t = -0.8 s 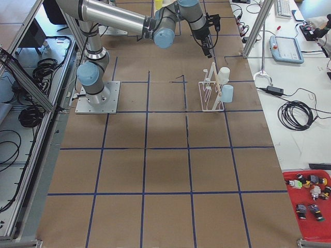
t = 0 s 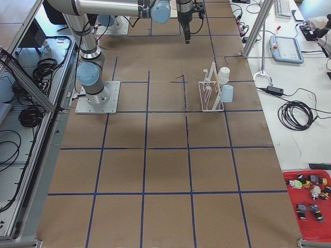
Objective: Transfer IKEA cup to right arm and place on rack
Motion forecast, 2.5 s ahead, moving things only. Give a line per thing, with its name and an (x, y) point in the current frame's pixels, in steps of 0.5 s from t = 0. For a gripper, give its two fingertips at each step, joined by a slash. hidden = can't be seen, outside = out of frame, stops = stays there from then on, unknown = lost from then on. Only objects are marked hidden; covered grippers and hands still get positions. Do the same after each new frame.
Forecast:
robot's right gripper: (186, 32)/(187, 43) (175, 25)/(177, 36) (171, 29)/(173, 39) stops

